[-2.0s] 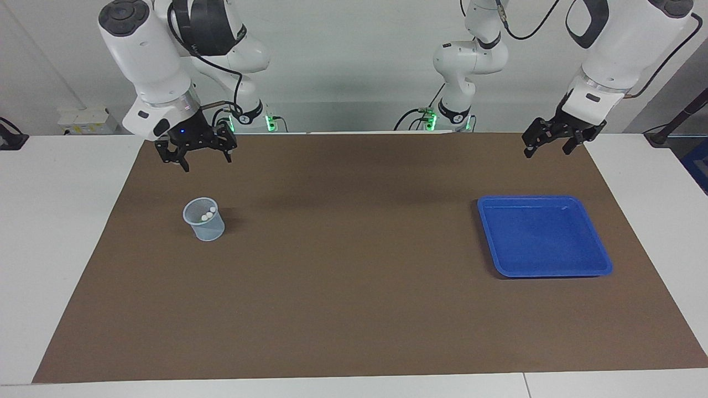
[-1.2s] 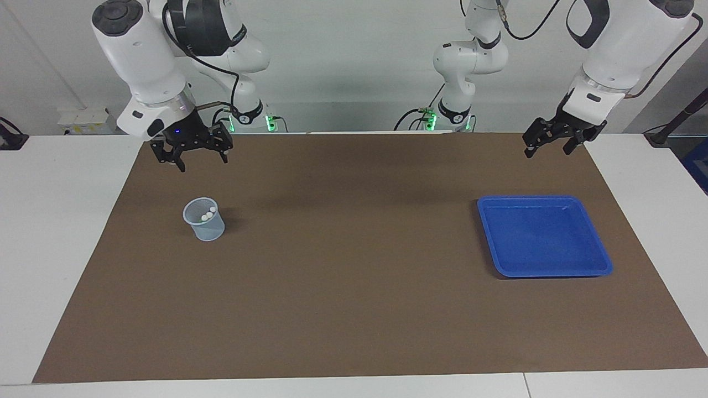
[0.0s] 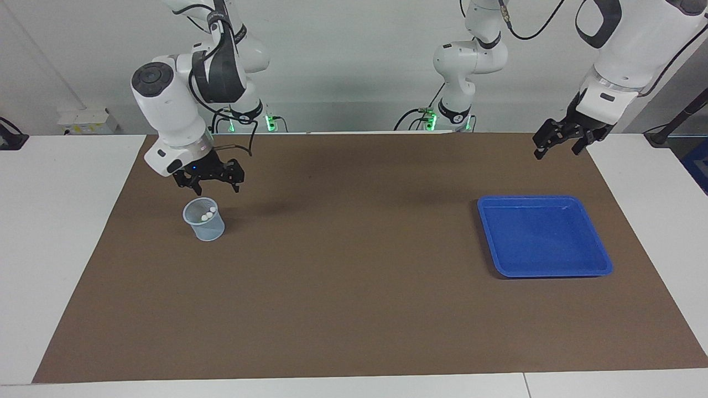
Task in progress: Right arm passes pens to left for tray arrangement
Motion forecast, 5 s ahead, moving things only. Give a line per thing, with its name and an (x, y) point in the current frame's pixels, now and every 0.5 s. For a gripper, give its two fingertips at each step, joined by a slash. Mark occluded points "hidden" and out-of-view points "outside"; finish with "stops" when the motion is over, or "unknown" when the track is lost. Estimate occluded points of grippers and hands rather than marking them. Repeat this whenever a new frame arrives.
purple pen: (209, 222) (209, 222) (209, 222) (209, 222) (209, 222) (210, 217) (212, 189) (256, 171) (318, 170) (369, 169) (377, 165)
robot's left gripper: (540, 156)/(575, 152) (520, 160)/(556, 157) (505, 162)/(539, 157) (495, 161)/(527, 156) (468, 162)/(495, 156) (439, 159)/(459, 156) (427, 164)/(438, 159) (413, 160)/(425, 154) (397, 161)/(401, 153) (382, 161)/(378, 151) (385, 166)/(378, 156)
robot's right gripper: (201, 193)/(236, 190) (204, 205)/(231, 205) (210, 209)/(230, 209) (206, 210)/(222, 211) (207, 211)/(216, 211) (206, 205)/(212, 205) (203, 179)/(210, 179) (247, 157)/(254, 156) (310, 156)/(317, 155) (363, 154)/(369, 152) (366, 152)/(373, 150)

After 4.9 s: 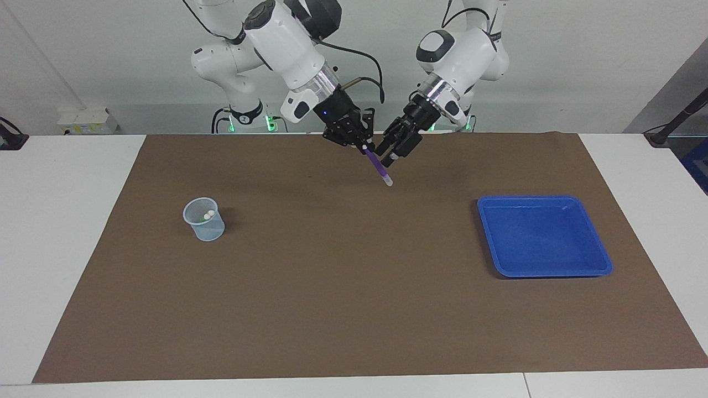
purple pen: (377, 165) (376, 166) (376, 166) (376, 166) (377, 167) (374, 166) (394, 163) (435, 162) (482, 172) (498, 189) (508, 206)
robot's left gripper: (385, 165)/(377, 154) (389, 172)/(380, 162) (385, 178)/(377, 168) (379, 175)/(373, 168) (378, 175)/(375, 172) (373, 173)/(371, 170) (385, 173)/(386, 170) (431, 170)/(435, 169) (478, 177)/(484, 177) (495, 195)/(501, 195) (504, 214)/(510, 213)
robot's right gripper: (367, 152)/(373, 150) (366, 153)/(372, 151) (366, 153)/(372, 151) (366, 153)/(372, 151) (365, 152)/(372, 150) (354, 155)/(373, 149) (284, 168)/(318, 160) (212, 182)/(248, 175) (189, 193)/(222, 192) (199, 208)/(227, 211) (205, 211)/(222, 213)

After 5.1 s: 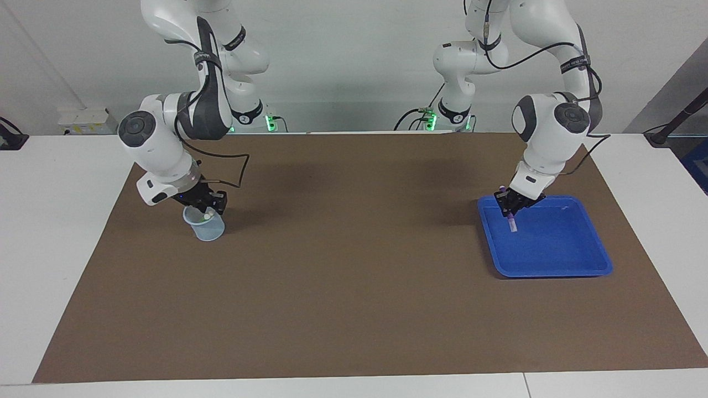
purple pen: (509, 209) (510, 226) (508, 234) stops
yellow pen: (207, 226) (207, 226) (207, 224) (208, 220) (222, 196) (237, 170) (287, 163) (337, 166) (370, 162) (386, 162) (392, 164)
robot's left gripper: (505, 216)/(511, 215) (508, 233)/(513, 232) (506, 241)/(512, 240) (501, 240)/(524, 239) (497, 236)/(524, 232) (497, 229)/(522, 222) (483, 210)/(500, 197) (463, 201)/(470, 182) (443, 206)/(436, 182) (423, 199)/(412, 176) (410, 188)/(403, 165)
robot's right gripper: (205, 211)/(221, 213) (201, 213)/(217, 215) (204, 214)/(214, 215) (202, 210)/(208, 211) (199, 182)/(206, 183) (227, 155)/(234, 155) (275, 148)/(281, 146) (329, 152)/(335, 150) (362, 146)/(367, 145) (377, 147)/(383, 145) (384, 149)/(390, 148)

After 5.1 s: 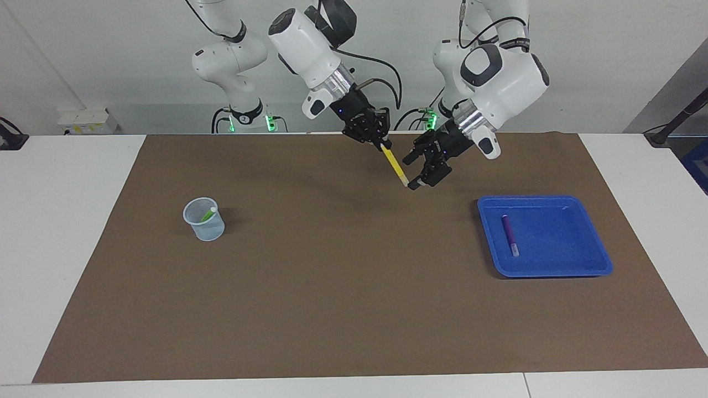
yellow pen: (394, 165) (393, 165) (393, 165) (392, 166) (391, 165) (391, 166) (419, 165) (456, 168) (505, 178) (525, 199) (533, 216)
robot's left gripper: (411, 187)/(405, 164) (410, 189)/(404, 166) (402, 187)/(399, 170) (395, 181)/(394, 174) (394, 179)/(393, 174) (394, 178)/(394, 174) (415, 177)/(417, 174) (454, 179)/(458, 178) (508, 187)/(513, 186) (524, 210)/(529, 210) (532, 227)/(538, 227)
robot's right gripper: (384, 149)/(390, 148) (383, 150)/(388, 148) (383, 150)/(389, 148) (382, 150)/(388, 148) (381, 151)/(386, 149) (379, 151)/(389, 148) (318, 160)/(349, 153) (237, 180)/(273, 174) (195, 192)/(231, 184) (200, 209)/(231, 202) (201, 215)/(228, 208)

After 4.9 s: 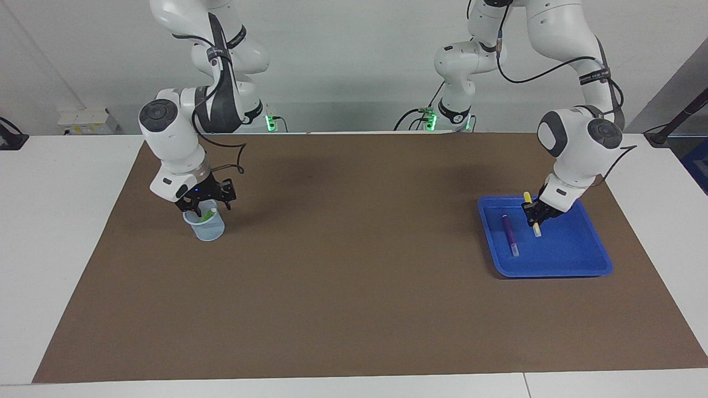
yellow pen: (532, 214) (538, 225) (538, 231) stops
green pen: (206, 219) (206, 219) (206, 219) (206, 220) (206, 220) (206, 222) (205, 222) (204, 222) (214, 204) (238, 174) (293, 165)
robot's left gripper: (531, 225)/(537, 225) (536, 236)/(542, 236) (537, 242)/(544, 242) (528, 243)/(551, 241) (533, 240)/(559, 236) (534, 233)/(561, 228) (527, 222)/(552, 215) (506, 206)/(530, 198) (504, 203)/(527, 195) (494, 198)/(514, 189) (470, 187)/(476, 170)
robot's right gripper: (201, 215)/(228, 208) (200, 214)/(224, 209) (206, 215)/(219, 212) (207, 215)/(218, 212) (204, 215)/(218, 212) (201, 220)/(218, 216) (199, 220)/(210, 218) (200, 219)/(206, 218) (193, 203)/(199, 201) (218, 170)/(225, 167) (285, 162)/(292, 160)

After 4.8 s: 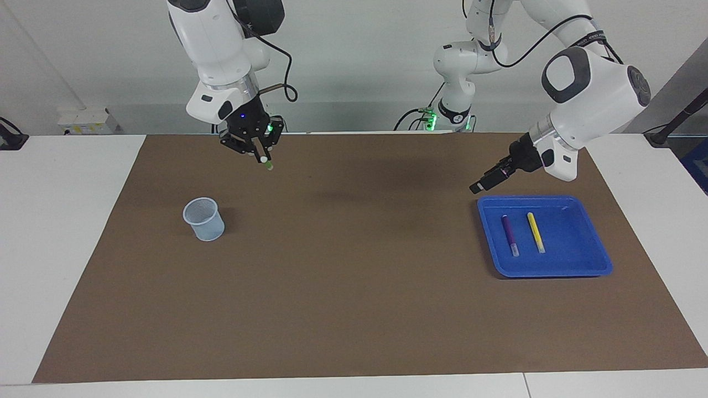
green pen: (267, 164) (329, 168) (371, 166) (382, 165) (383, 165) (383, 165) (383, 165) (383, 162) (389, 158) (422, 155) (493, 157)
robot's left gripper: (474, 190)/(487, 177) (461, 185)/(459, 167) (422, 180)/(418, 159) (411, 179)/(402, 155) (399, 181)/(389, 158) (386, 177)/(376, 155) (380, 173)/(376, 164) (382, 173)/(379, 168) (380, 164)/(378, 160) (413, 163)/(414, 159) (491, 163)/(495, 161)
robot's right gripper: (261, 160)/(268, 158) (318, 167)/(324, 166) (360, 159)/(365, 158) (368, 161)/(373, 160) (368, 161)/(373, 160) (368, 161)/(373, 160) (368, 161)/(373, 161) (369, 160)/(374, 159) (355, 160)/(377, 157) (299, 164)/(331, 161) (236, 171)/(271, 167)

